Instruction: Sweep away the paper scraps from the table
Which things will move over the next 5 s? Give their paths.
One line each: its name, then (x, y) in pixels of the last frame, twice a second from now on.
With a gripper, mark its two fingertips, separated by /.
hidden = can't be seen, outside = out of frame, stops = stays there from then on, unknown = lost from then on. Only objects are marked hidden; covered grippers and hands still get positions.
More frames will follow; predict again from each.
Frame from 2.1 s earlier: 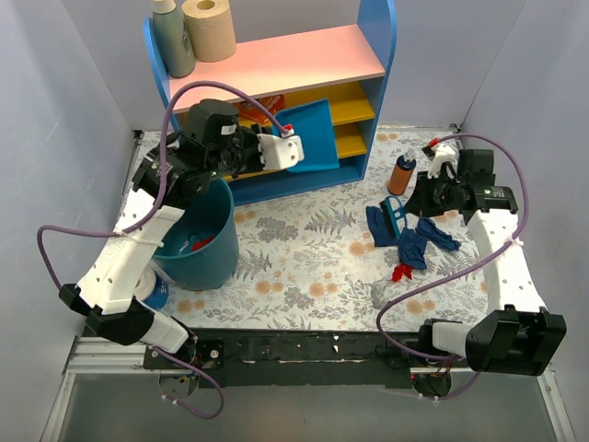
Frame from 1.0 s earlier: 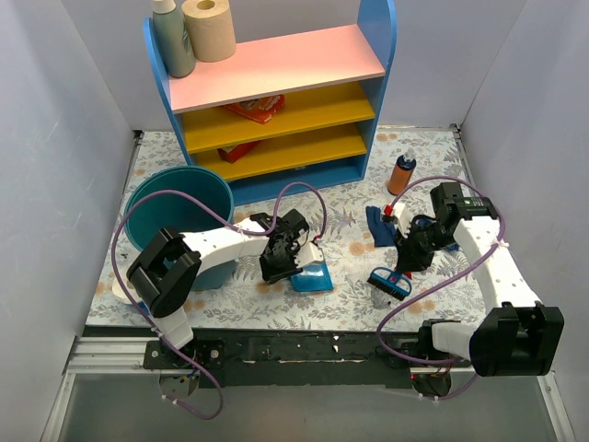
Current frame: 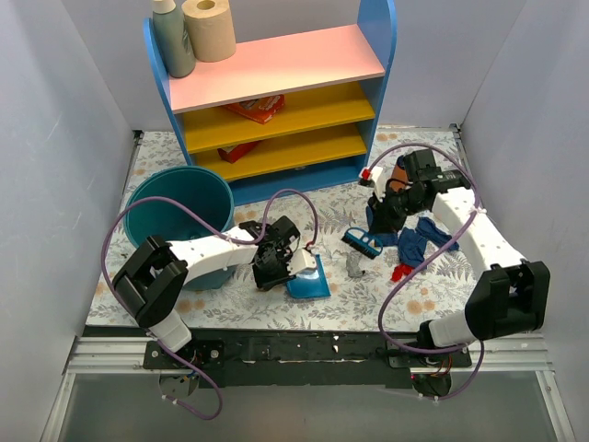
blue dustpan: (305, 278) (307, 272) (304, 275) (300, 277) (289, 282) (286, 284) (288, 281) (288, 284) (296, 285) (302, 281) (297, 284)
small blue hand brush: (364, 240) (410, 248) (401, 261) (358, 244) (349, 212) (331, 226) (344, 230) (351, 256) (337, 256) (336, 242) (338, 229)
red paper scrap: (402, 273) (402, 273) (388, 272) (339, 279) (339, 279) (339, 279) (340, 284) stops
gray paper scrap: (355, 264) (355, 264) (350, 264) (329, 264) (329, 263) (329, 263) (329, 275) (328, 277) (323, 276) (316, 271) (310, 273)
white paper scrap: (343, 243) (343, 243) (340, 243) (329, 240) (329, 241) (329, 243) (332, 253) (325, 258) (317, 264) (314, 262) (310, 265)
flat dark blue paper scrap: (381, 227) (381, 227) (377, 226) (360, 222) (363, 220) (363, 220) (361, 226) (359, 228) (360, 229) (361, 227) (363, 224)
crumpled dark blue paper scrap: (412, 249) (412, 250) (400, 256) (356, 247) (357, 248) (357, 248) (362, 252) stops
robot's left gripper: (267, 284)/(268, 289) (268, 276)/(269, 281) (264, 279)/(266, 284) (261, 279)/(263, 284) (248, 283)/(249, 287) (245, 283)/(247, 288) (248, 281)/(249, 286) (247, 280)/(248, 285) (259, 282)/(260, 287) (262, 281)/(263, 286) (257, 283)/(258, 288)
robot's right gripper: (370, 232)/(371, 230) (410, 239)/(411, 237) (399, 258)/(401, 256) (366, 229)/(367, 228) (349, 199)/(350, 198) (332, 216)/(334, 215) (349, 221)/(351, 220) (359, 252)/(361, 251) (333, 247)/(334, 247) (351, 215)/(353, 215) (345, 216)/(347, 215)

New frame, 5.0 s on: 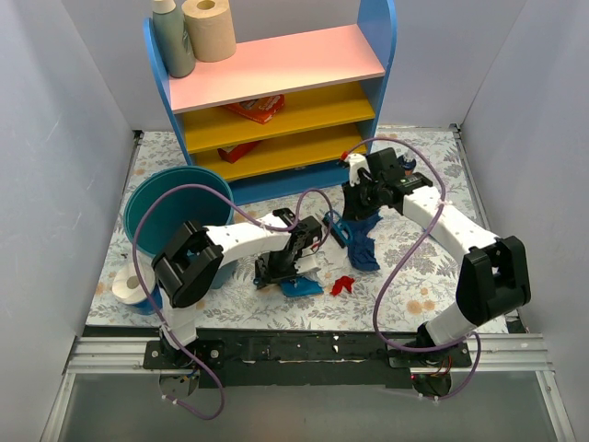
small blue hand brush: (338, 228) (329, 239) (337, 227) (340, 234) (333, 245) (334, 237) (341, 255) (346, 273) (335, 250) (346, 237) (363, 249)
red paper scrap: (342, 285) (342, 285) (342, 285) (342, 287) (341, 288) (341, 289) (338, 288) (334, 284) (327, 268) (331, 274) (333, 275)
gray paper scrap: (310, 274) (314, 271) (315, 270) (315, 272) (313, 273) (305, 270) (300, 274) (295, 279) (296, 278) (300, 276) (303, 279)
white paper scrap: (310, 265) (315, 265) (316, 264) (317, 266) (317, 270) (311, 268) (306, 272) (303, 277) (303, 277) (306, 274) (310, 277)
flat dark blue paper scrap: (363, 224) (363, 224) (363, 224) (363, 224) (363, 224) (363, 224) (362, 222) (359, 223) (350, 234) (352, 232) (355, 228)
crumpled dark blue paper scrap: (363, 252) (363, 252) (363, 252) (357, 257) (348, 265) (346, 264) (344, 263) (343, 259) stops
robot's left gripper: (257, 283)/(259, 287) (264, 281)/(265, 285) (262, 281)/(264, 285) (267, 276)/(269, 280) (268, 276)/(270, 280) (258, 275)/(259, 279) (245, 281)/(247, 285) (245, 284)/(246, 289) (245, 285)/(247, 290) (252, 283)/(253, 287) (254, 286)/(256, 291)
robot's right gripper: (345, 217)/(346, 217) (326, 229)/(328, 229) (345, 213)/(347, 212) (342, 221)/(344, 220) (328, 231)/(330, 230) (337, 221)/(338, 220) (353, 252)/(355, 250) (350, 263)/(351, 262) (337, 236)/(338, 235) (351, 222)/(353, 220) (365, 236)/(366, 235)

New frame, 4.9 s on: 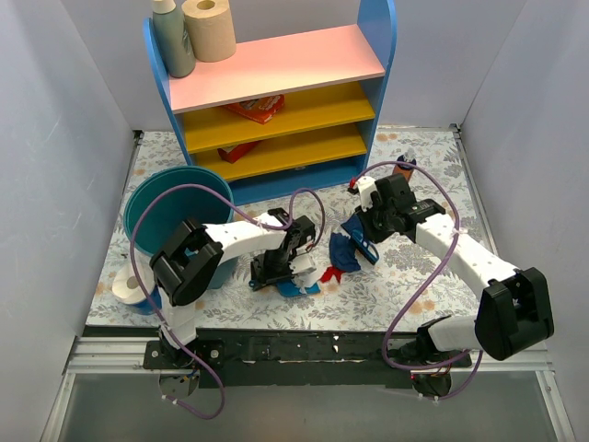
blue dustpan: (294, 285) (306, 278) (310, 275) (315, 267) (315, 241) (304, 195) (267, 142) (214, 141) (168, 156) (159, 162) (152, 133)
small blue hand brush: (365, 247) (346, 261) (343, 252) (358, 233) (375, 221) (375, 234) (374, 241) (372, 244) (370, 246) (370, 252) (371, 255)
red paper scrap: (331, 274) (340, 285) (339, 291) stops
gray paper scrap: (302, 279) (311, 277) hidden hidden hidden hidden hidden hidden (143, 197) (172, 215) (195, 242)
white paper scrap: (309, 277) (315, 274) (317, 265) (320, 257) (322, 254) hidden hidden hidden (179, 249) stops
crumpled dark blue paper scrap: (343, 253) (331, 271) (328, 271) (330, 263) (330, 239) (318, 196) (279, 148) hidden hidden hidden hidden
robot's left gripper: (254, 285)/(255, 290) (267, 281)/(269, 286) (273, 282)/(275, 286) (277, 275)/(279, 279) (291, 253)/(293, 258) (274, 217)/(277, 222) (229, 175)/(233, 179) (186, 169)/(192, 172) (110, 190)/(115, 195) (105, 167)/(107, 173) (94, 124)/(95, 130)
robot's right gripper: (365, 235)/(367, 234) (351, 247)/(352, 246) (347, 241)/(349, 240) (355, 222)/(357, 221) (386, 212)/(388, 212) (385, 223)/(387, 223) (383, 227)/(385, 227) (381, 231)/(383, 231) (379, 233)/(381, 233) (380, 237)/(381, 237) (382, 242)/(383, 242)

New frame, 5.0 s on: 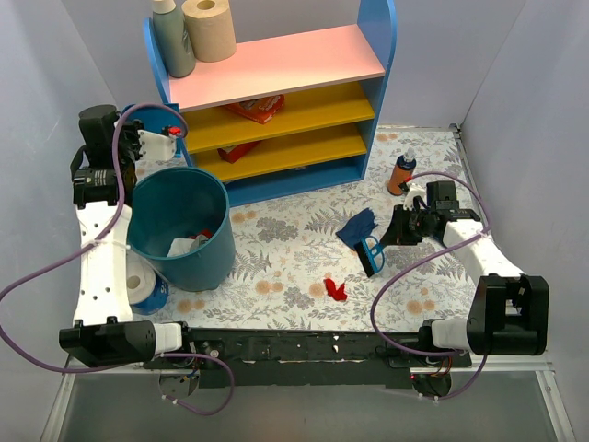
blue dustpan: (151, 131) (215, 81) (317, 107) (317, 142) (314, 162) (310, 208) (306, 242) (305, 253) stops
small blue hand brush: (371, 255) (372, 248) (346, 274) (342, 276) (347, 272) (366, 261) (368, 258) (370, 251) (376, 223) (377, 208) (370, 217)
red paper scrap: (335, 290) (335, 290) (335, 290) (336, 291) (344, 285) (358, 269) stops
robot's left gripper: (96, 123)/(97, 129) (174, 75)/(179, 81) (282, 131)/(285, 136) (280, 175)/(283, 180) (275, 185)/(279, 189) (270, 235)/(273, 239) (268, 266)/(271, 269) (269, 264)/(275, 273) (269, 267)/(271, 270) (267, 259)/(269, 263) (267, 259)/(269, 263)
robot's right gripper: (382, 242)/(383, 242) (382, 235)/(384, 235) (354, 260)/(355, 258) (348, 260)/(350, 259) (348, 263)/(350, 262) (375, 245)/(377, 245) (379, 245)/(381, 245) (380, 239)/(382, 239) (381, 234)/(382, 234) (387, 193)/(389, 192) (371, 207)/(373, 206)

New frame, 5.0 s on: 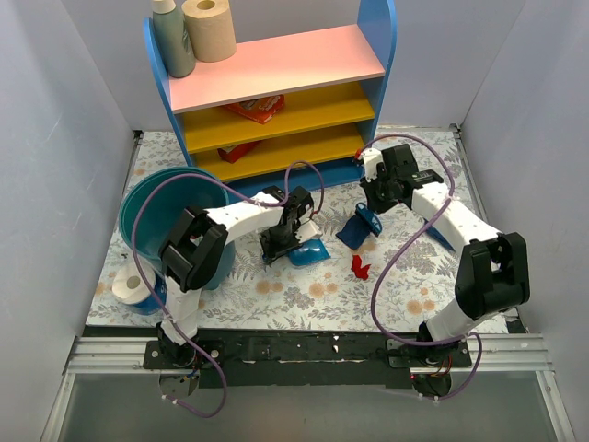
blue dustpan: (305, 251) (311, 247) (315, 247) (314, 255) (311, 264) (311, 273) (323, 274) (335, 272) (336, 265) (333, 259) (330, 253)
small blue hand brush: (369, 217) (340, 230) (337, 232) (369, 230) (409, 226) (436, 227) (401, 245) (374, 261) (367, 261) (368, 254) (370, 248)
red paper scrap: (360, 268) (360, 268) (360, 268) (360, 268) (360, 268) (360, 268) (362, 268) (356, 272) (342, 281) (333, 288) (325, 296)
flat dark blue paper scrap: (355, 230) (320, 246) (319, 247) (319, 252) (319, 259) (321, 265) (332, 266) (338, 268) (338, 262) (336, 255) (334, 248)
long dark blue paper scrap: (444, 235) (444, 235) (444, 235) (444, 235) (444, 235) (435, 236) (392, 245) (366, 260) (356, 260) (352, 252) (347, 245)
robot's left gripper: (268, 258)/(269, 262) (274, 255)/(276, 259) (281, 256)/(283, 260) (276, 255)/(278, 259) (266, 267)/(267, 271) (271, 276)/(272, 280) (282, 276)/(284, 281) (296, 277)/(297, 281) (294, 278)/(295, 282) (295, 278)/(296, 283) (295, 266)/(297, 271)
robot's right gripper: (370, 208)/(372, 206) (345, 218)/(346, 217) (340, 218)/(341, 217) (363, 207)/(365, 206) (443, 207)/(445, 206) (452, 230)/(454, 229) (396, 239)/(398, 238) (374, 249)/(375, 247) (350, 255)/(352, 255) (361, 250)/(363, 249) (368, 236)/(369, 235)

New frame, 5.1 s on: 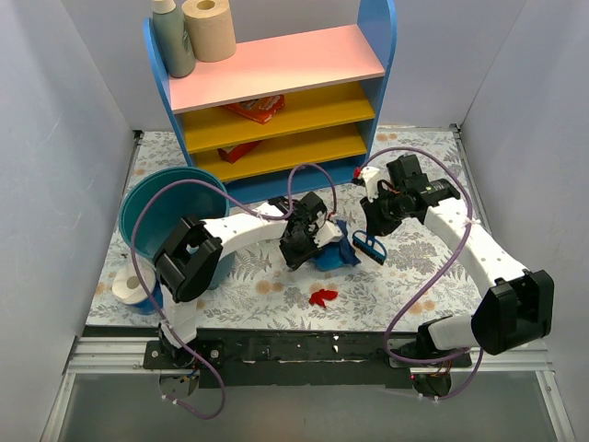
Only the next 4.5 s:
blue dustpan: (329, 251) (318, 245) (302, 241) (296, 240) (292, 247) (287, 250) (295, 249) (303, 246) stops
small blue hand brush: (370, 246) (361, 251) (346, 280) (349, 286) (358, 256) (358, 231) (339, 231) (325, 231) (332, 222) (343, 220)
red paper scrap: (323, 297) (323, 297) (322, 297) (329, 287) (340, 268) (345, 259) (341, 260) stops
flat dark blue paper scrap: (333, 246) (321, 239) (304, 236) (296, 237) (292, 243) (287, 246) (295, 246) stops
long dark blue paper scrap: (346, 243) (335, 232) (319, 226) (319, 229) (323, 233) (322, 233) (319, 239) (316, 241) (318, 237) (321, 233)
robot's left gripper: (294, 265)/(296, 269) (287, 258)/(289, 262) (267, 258)/(270, 262) (260, 259)/(262, 262) (254, 264)/(256, 267) (246, 263)/(248, 267) (257, 258)/(259, 262) (268, 255)/(270, 259) (269, 251)/(272, 254) (264, 258)/(266, 262)
robot's right gripper: (368, 232)/(370, 231) (363, 224)/(364, 222) (348, 277)/(348, 275) (338, 278)/(339, 276) (364, 253)/(366, 252) (362, 200)/(364, 199) (337, 215)/(338, 214) (326, 219)/(328, 218) (335, 207)/(336, 206) (345, 206)/(347, 205)

